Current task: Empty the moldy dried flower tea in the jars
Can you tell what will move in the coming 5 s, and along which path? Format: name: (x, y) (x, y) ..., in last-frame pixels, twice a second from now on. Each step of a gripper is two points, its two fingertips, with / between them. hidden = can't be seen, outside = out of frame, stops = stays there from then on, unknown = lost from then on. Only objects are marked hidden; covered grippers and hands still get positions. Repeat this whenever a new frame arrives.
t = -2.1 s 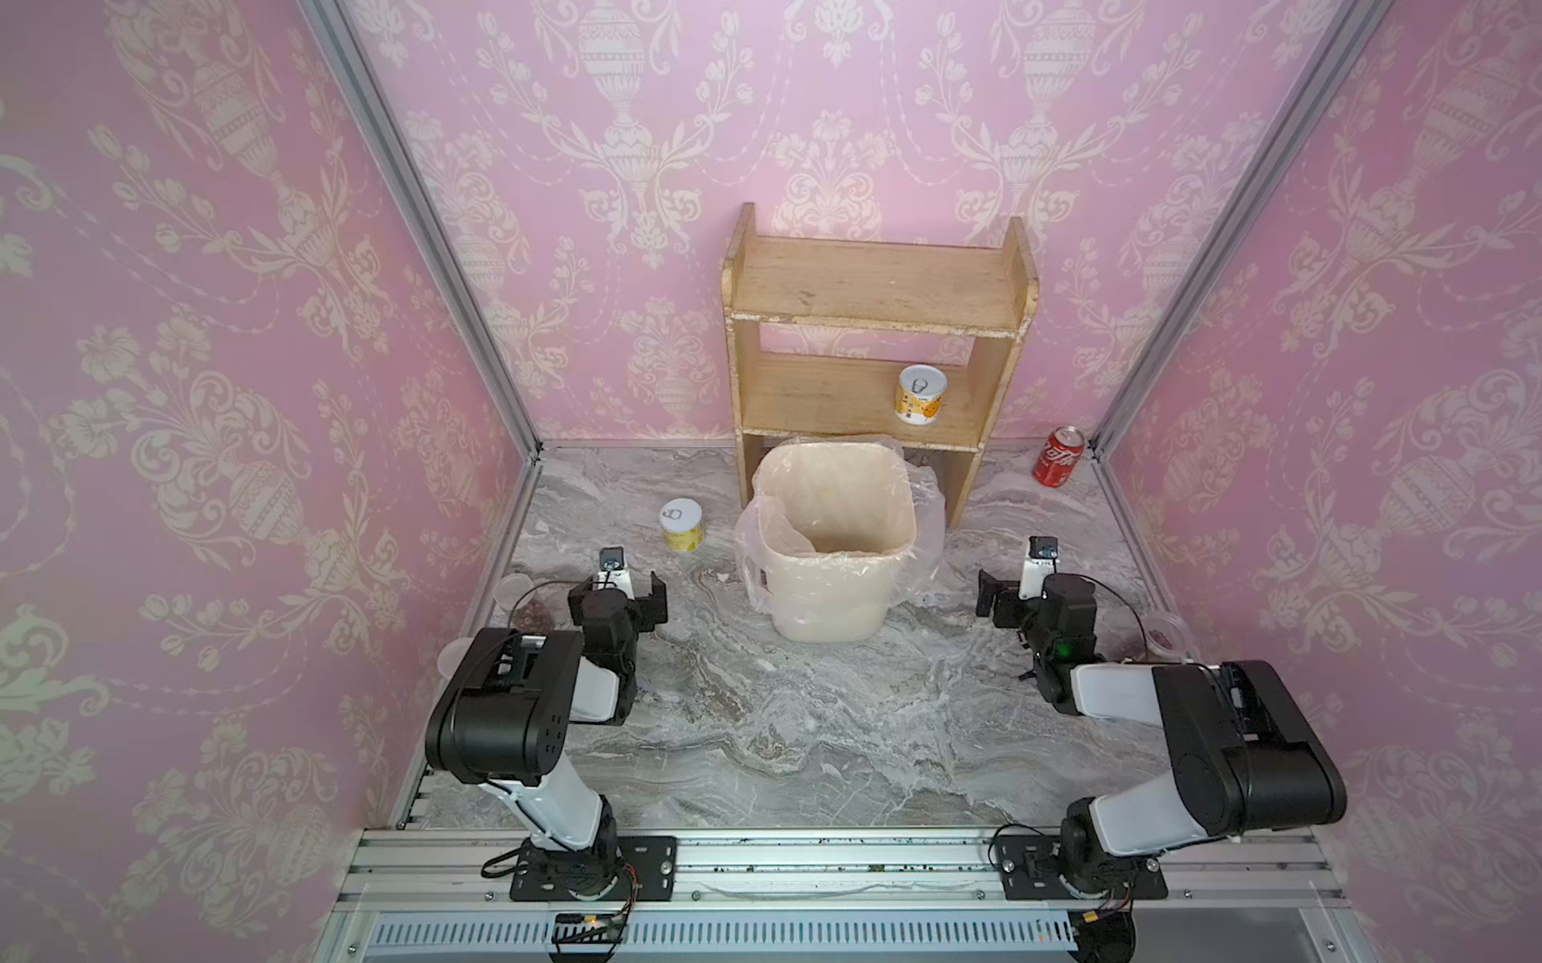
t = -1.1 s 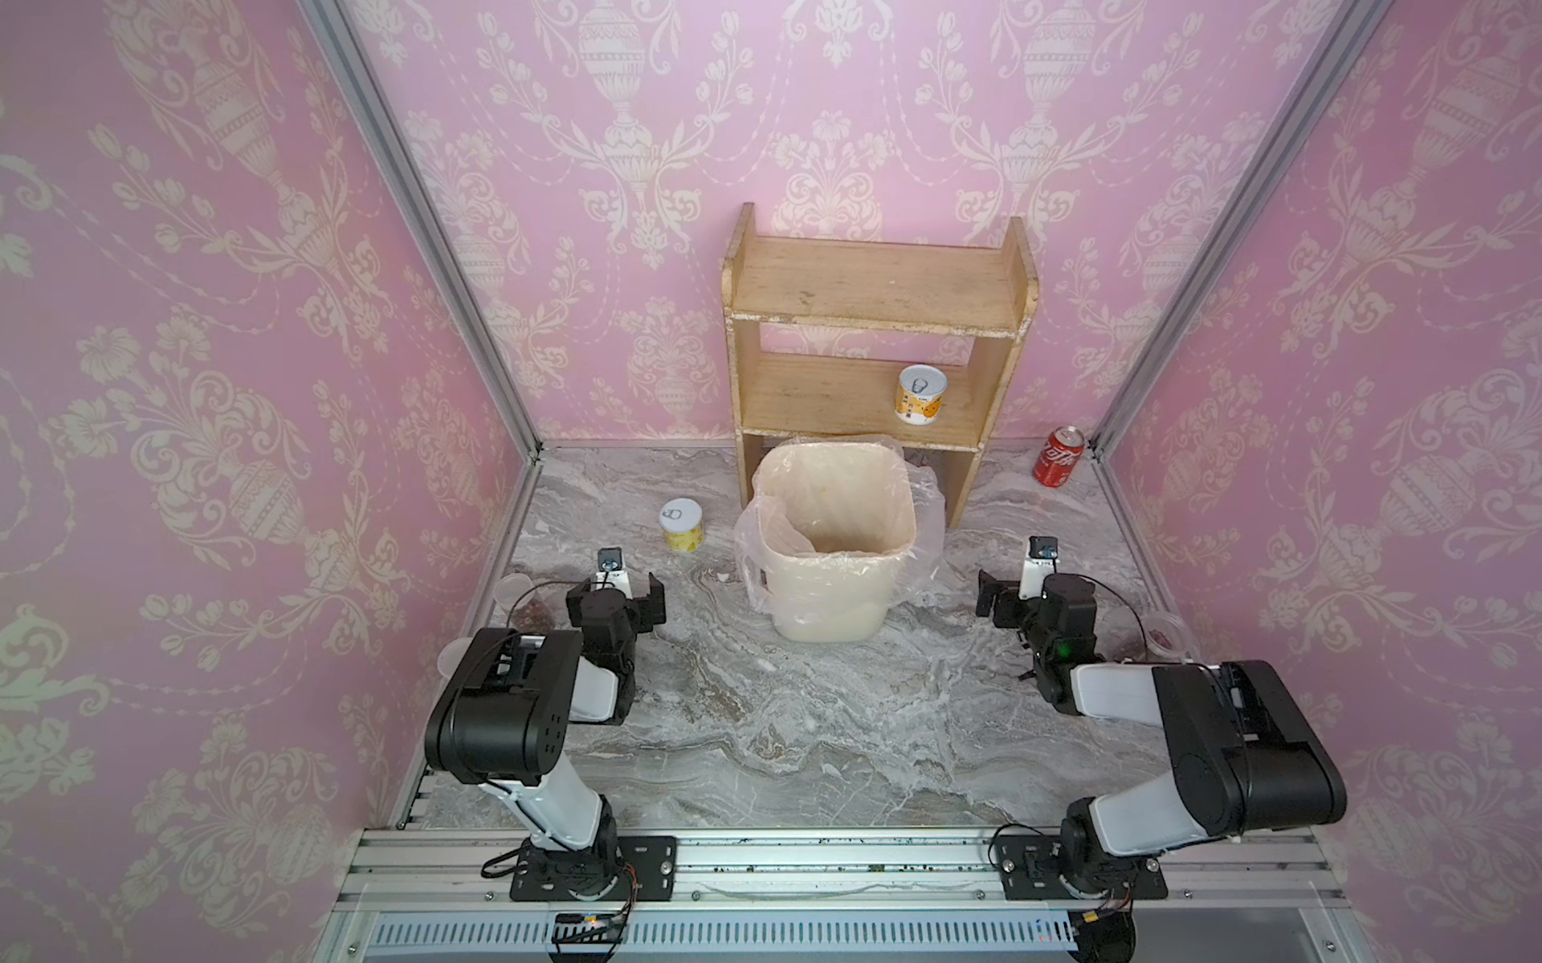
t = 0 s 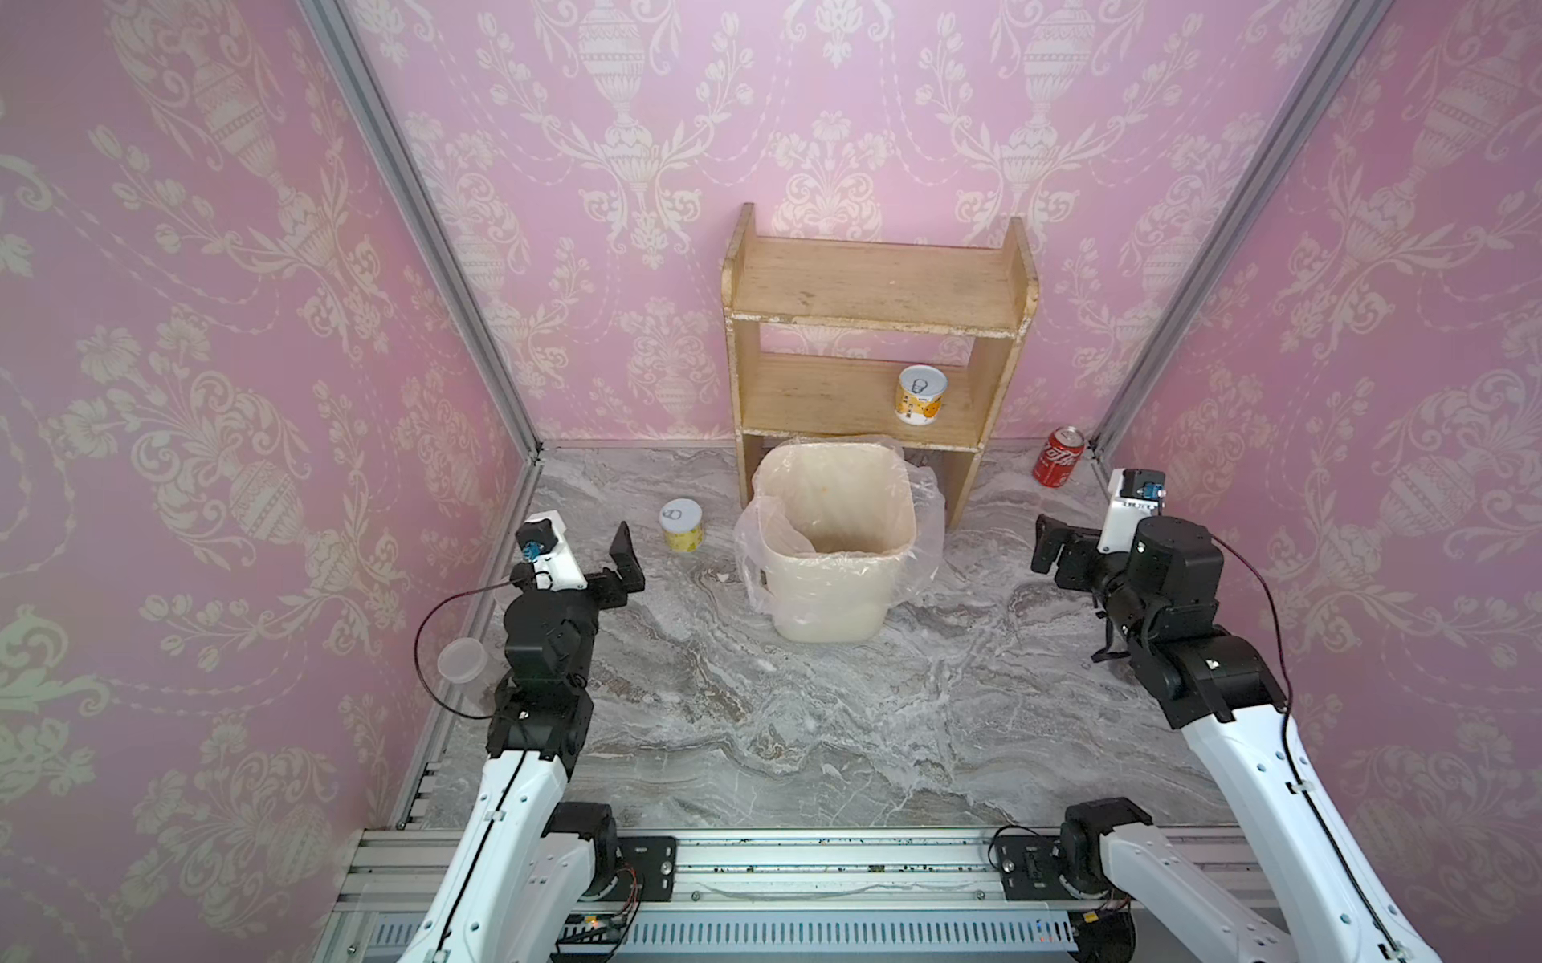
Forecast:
clear jar of dried flower tea: (1147, 650) (1147, 650) (1147, 650) (1147, 650) (1146, 649) (1131, 633) (1109, 607) (1073, 579) (984, 617) (907, 657) (858, 664)
clear plastic jar lid: hidden hidden (1169, 633) (1169, 633) (1167, 632) (1152, 617) (1132, 594) (1098, 568) (1011, 603) (932, 638) (881, 642)
robot's left gripper: (557, 537)/(627, 526) (664, 543)/(717, 560) (696, 556)/(744, 571) (707, 560)/(752, 573) (711, 563)/(756, 574) (714, 565)/(759, 576) (714, 565)/(759, 575) (726, 558)/(771, 580) (806, 610)/(844, 658) (835, 634)/(866, 696) (838, 642)/(863, 710)
robot's right gripper: (1040, 519)/(1115, 529) (1089, 588)/(1167, 613) (1135, 598)/(1211, 638) (1136, 607)/(1204, 649) (1130, 611)/(1186, 648) (1135, 616)/(1180, 646) (1133, 612)/(1176, 642) (1083, 552)/(1126, 575) (996, 592)/(1035, 600) (919, 650)/(951, 644) (861, 637)/(890, 625)

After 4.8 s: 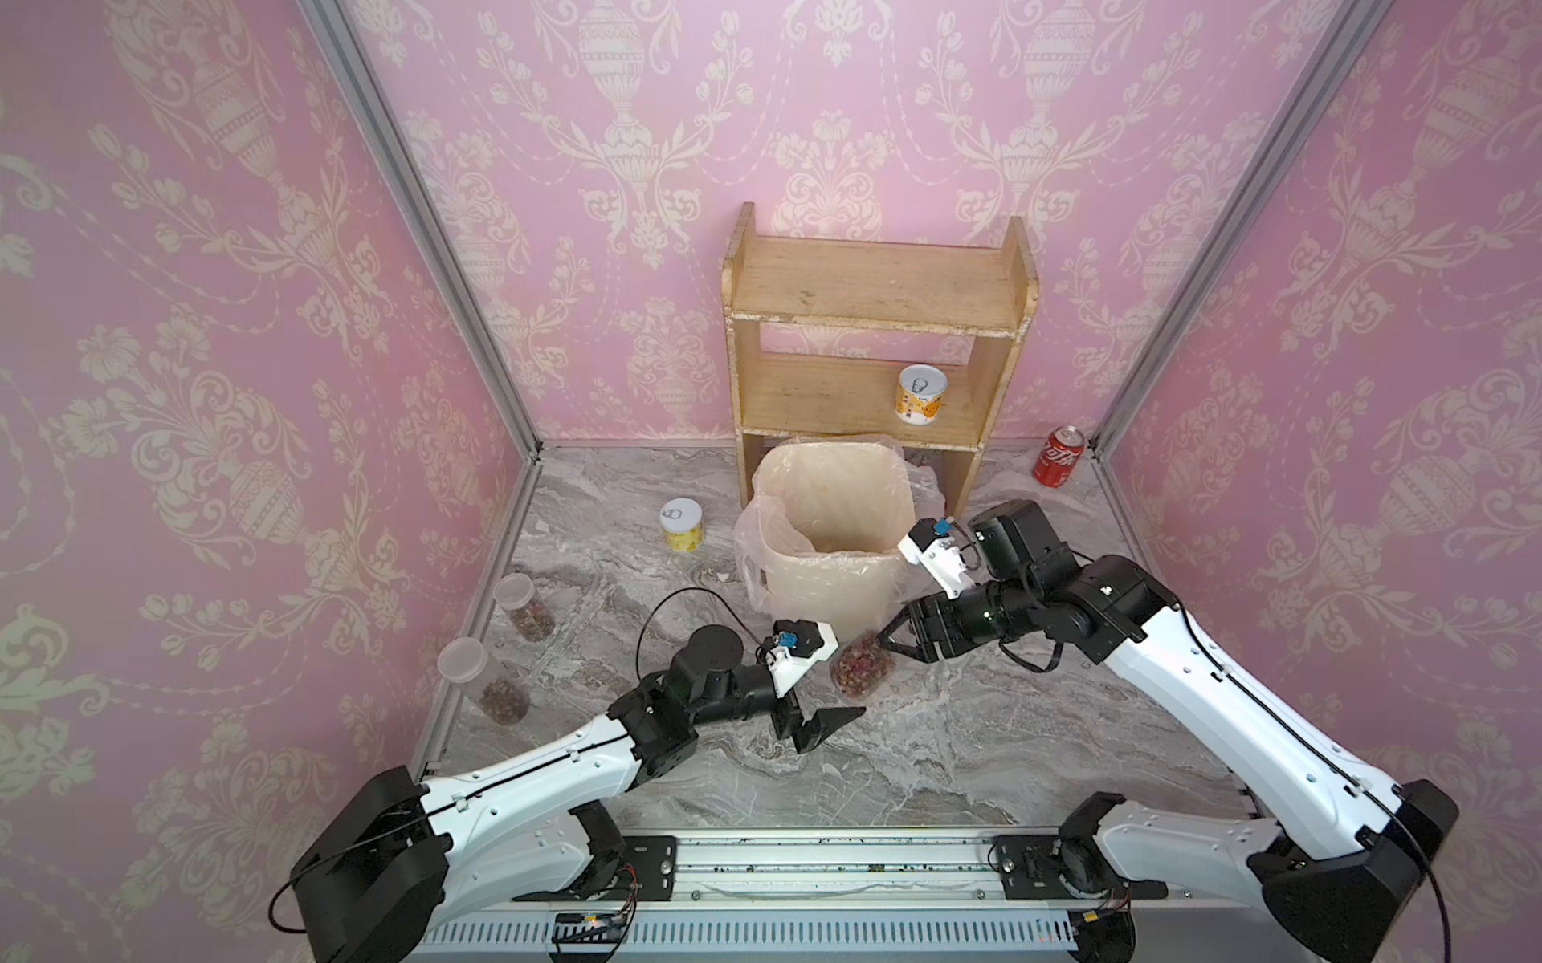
clear jar of dried flower tea: (865, 662) (847, 666) (841, 667) (839, 667) (833, 663) (831, 664) (833, 669) stops
clear plastic jar lid: (889, 640) (869, 644) (863, 645) (861, 645) (852, 643) (851, 645) (854, 650) (858, 655) (862, 661) (852, 657) (848, 657)
robot's left gripper: (836, 643)/(863, 710) (838, 644)/(861, 704) (838, 643)/(858, 689) (838, 642)/(857, 689) (828, 635)/(849, 681) (827, 638)/(848, 684) (831, 646)/(850, 693) (846, 675)/(858, 723) (843, 668)/(856, 716) (827, 647)/(845, 694) (821, 651)/(838, 697)
robot's right gripper: (879, 639)/(908, 628) (854, 640)/(883, 627) (852, 644)/(880, 631) (846, 633)/(885, 614) (854, 639)/(891, 622) (850, 640)/(881, 627) (853, 653)/(876, 630) (874, 695)/(866, 645) (863, 688)/(856, 622) (855, 602)/(898, 579) (841, 635)/(889, 620)

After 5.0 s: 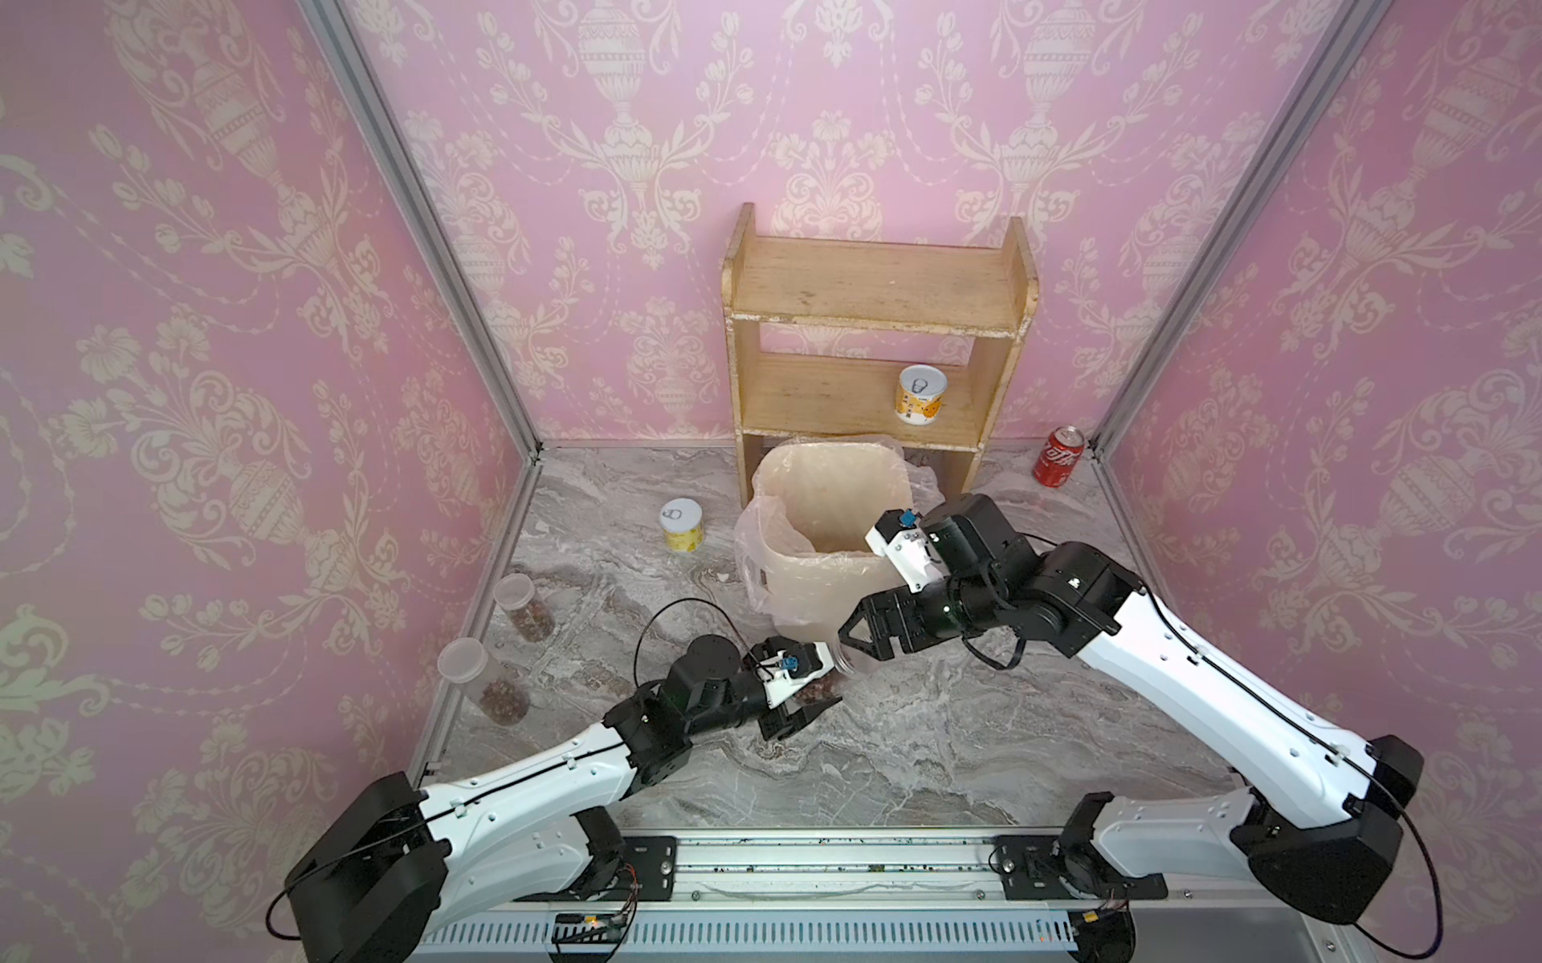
robot's right gripper: (841, 635)/(889, 620) (834, 651)/(872, 638) (835, 672)/(860, 641) (863, 702)/(847, 649) (854, 695)/(846, 617) (838, 639)/(883, 610) (833, 654)/(878, 636) (836, 656)/(879, 639) (833, 659)/(874, 643) (836, 675)/(862, 646) (865, 708)/(851, 654)

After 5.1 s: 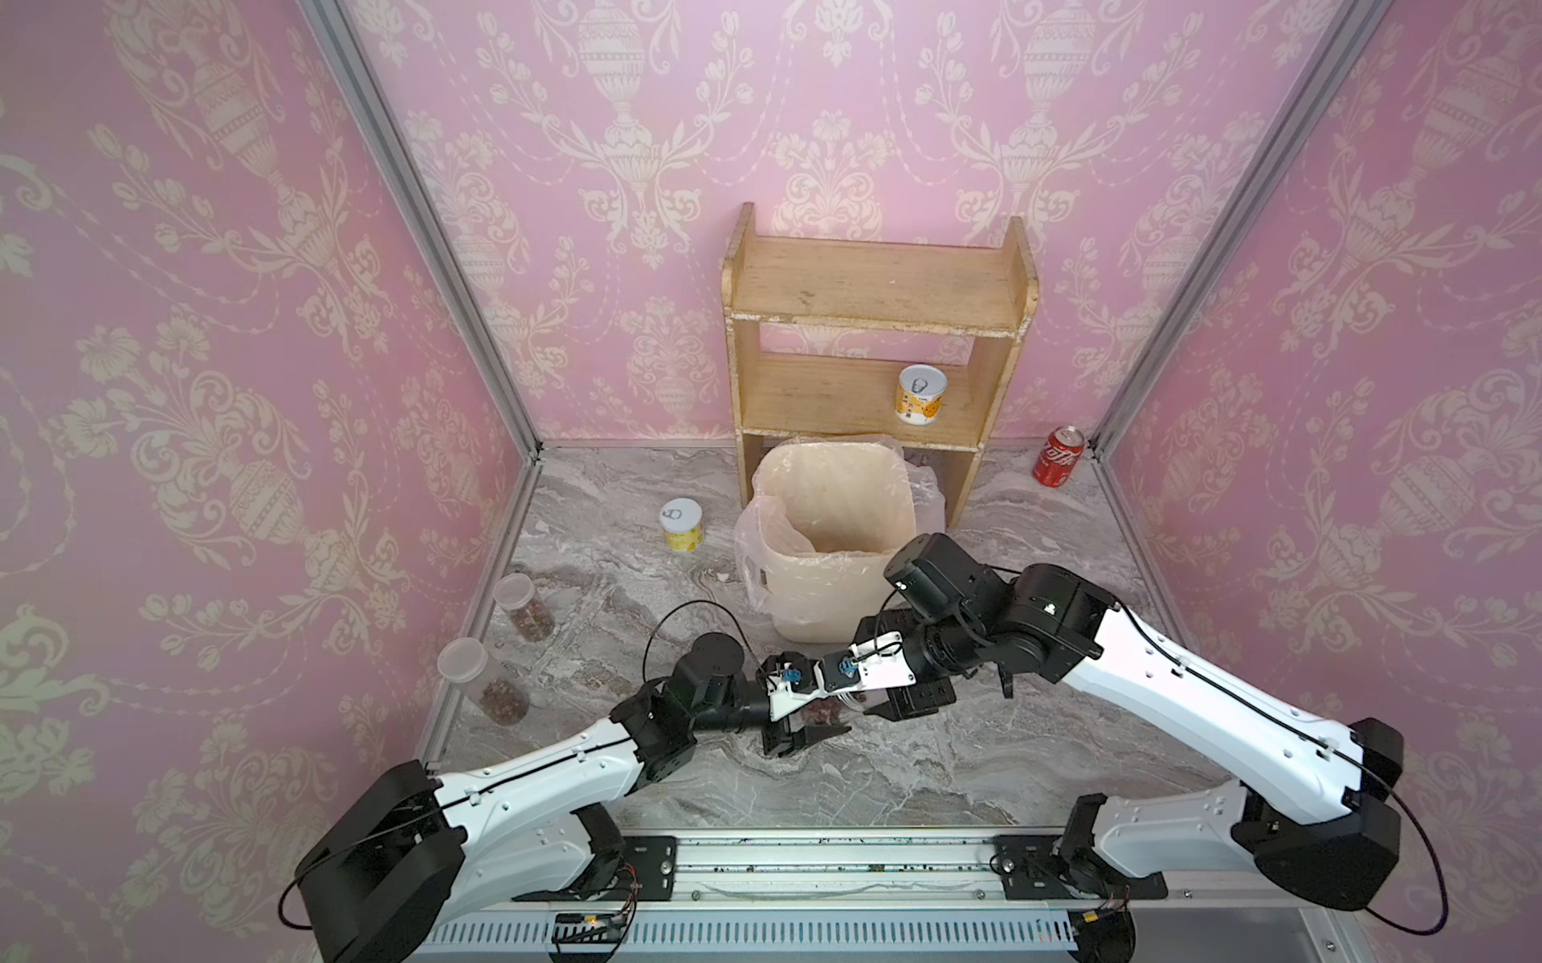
clear jar of dried flower tea: (836, 696) (836, 689) (829, 679) (826, 677) (826, 677) (826, 677) (826, 681) (838, 691) (841, 680) (833, 669) (831, 665)
clear plastic jar lid: (865, 681) (863, 669) (853, 657) (848, 655) (848, 655) (848, 657) (850, 663) (864, 678) (862, 662) (852, 648) (851, 645)
robot's left gripper: (839, 676)/(848, 726) (836, 666)/(849, 714) (831, 656)/(846, 703) (829, 652)/(844, 699) (828, 650)/(844, 698) (828, 650)/(844, 697) (828, 652)/(843, 700) (845, 676)/(853, 726) (840, 664)/(852, 712) (829, 648)/(846, 694) (828, 643)/(846, 688)
robot's right gripper: (868, 709)/(851, 655) (865, 700)/(864, 618) (848, 638)/(899, 605) (831, 647)/(884, 626) (838, 655)/(888, 636) (833, 660)/(877, 643) (833, 668)/(864, 644) (862, 710)/(855, 656) (863, 701)/(866, 617) (858, 631)/(913, 602) (844, 640)/(898, 623)

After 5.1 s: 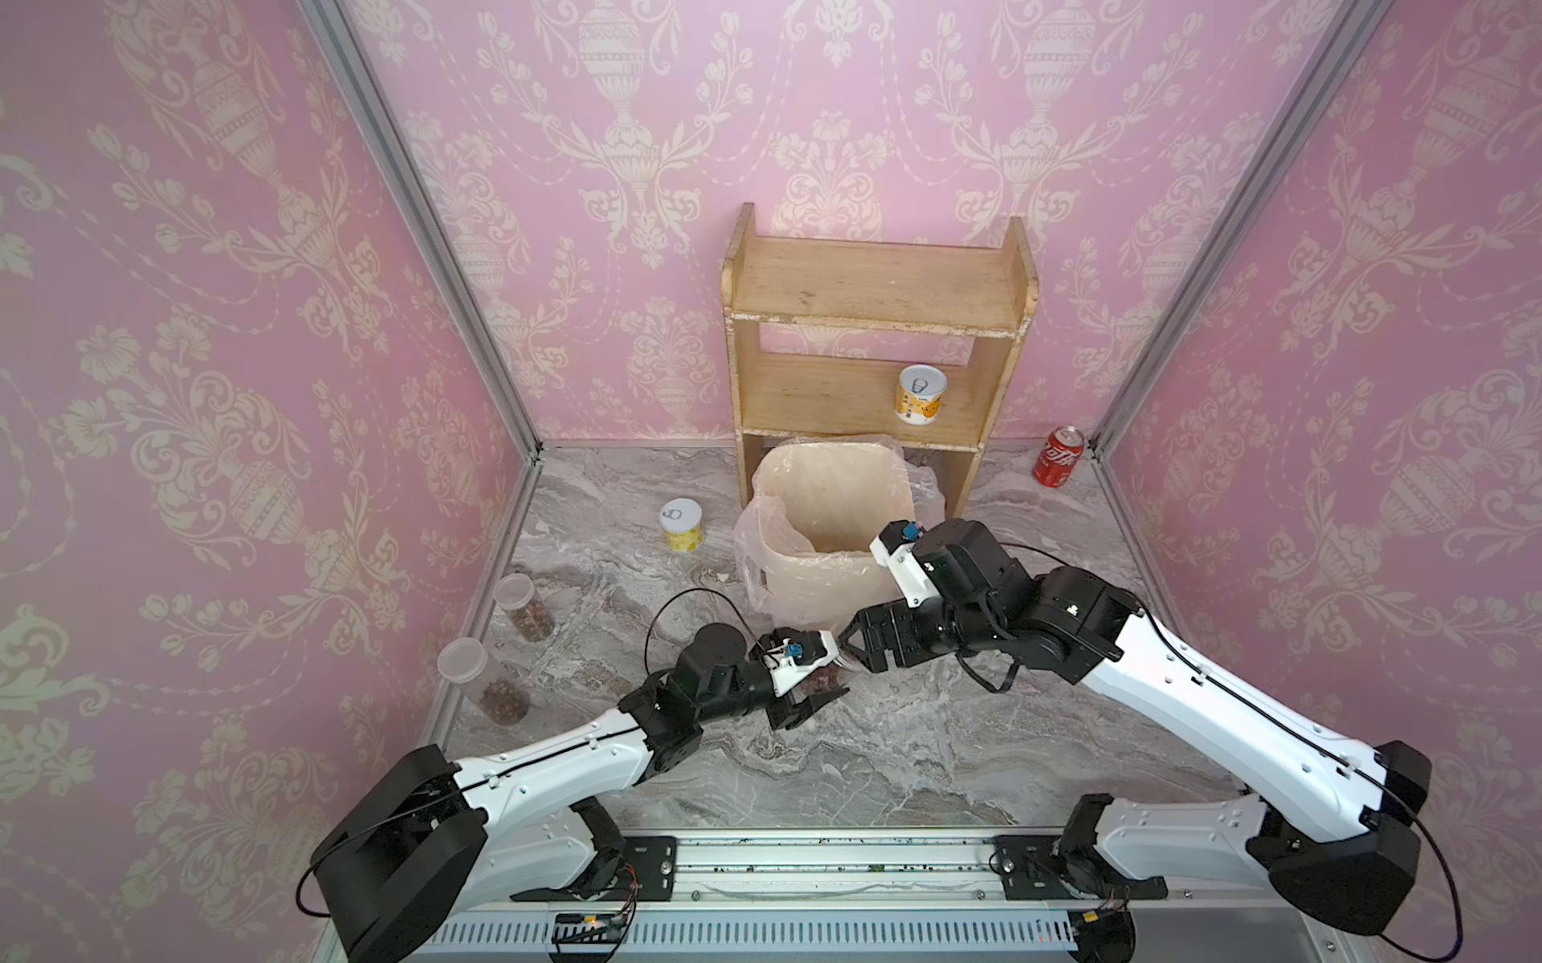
clear plastic jar lid: (851, 645) (851, 648) (851, 652) (864, 664) (883, 667) (906, 664) (937, 655) (935, 652) stops
robot's right gripper: (841, 640)/(894, 624) (830, 643)/(875, 630) (831, 650)/(865, 630) (859, 689)/(858, 636) (876, 696)/(867, 639) (893, 680)/(912, 633) (927, 643)/(966, 629) (928, 648)/(968, 647) stops

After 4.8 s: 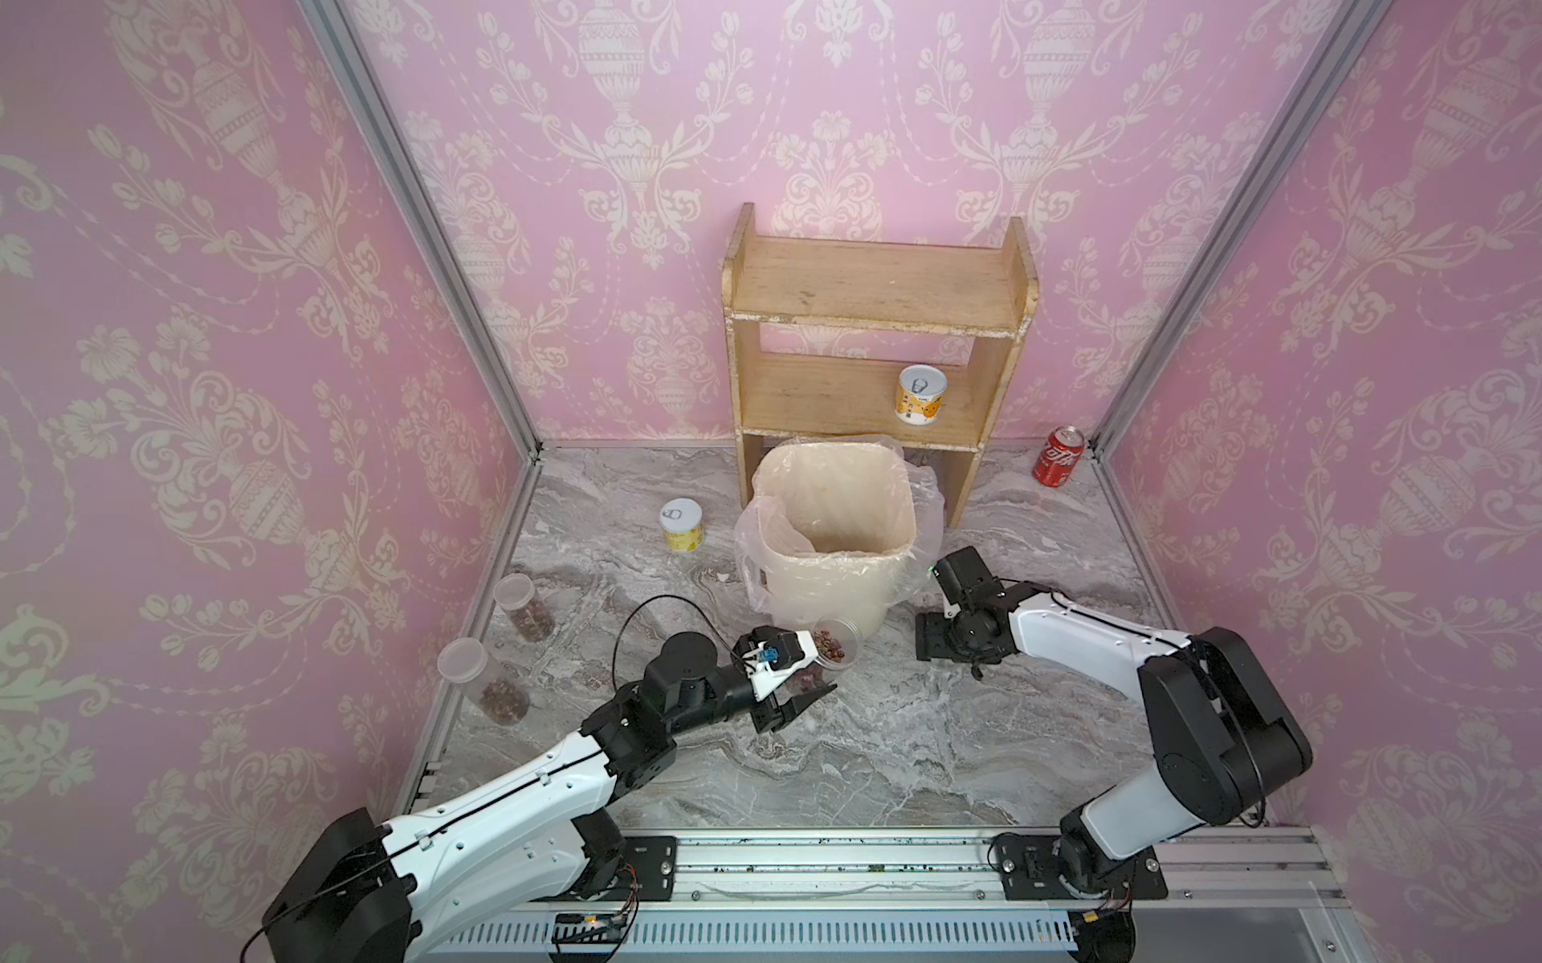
clear jar of dried flower tea: (819, 662) (814, 640) (818, 556) (815, 493) (809, 483) (807, 494) stops
robot's left gripper: (814, 638)/(833, 684) (808, 619)/(829, 667) (793, 536)/(818, 587) (785, 460)/(798, 508) (777, 440)/(776, 486) (773, 431)/(762, 474) (776, 419)/(757, 458) stops
robot's right gripper: (917, 644)/(962, 647) (935, 625)/(989, 629) (971, 615)/(1039, 619) (949, 607)/(1010, 601) (942, 612)/(999, 604) (939, 620)/(996, 613) stops

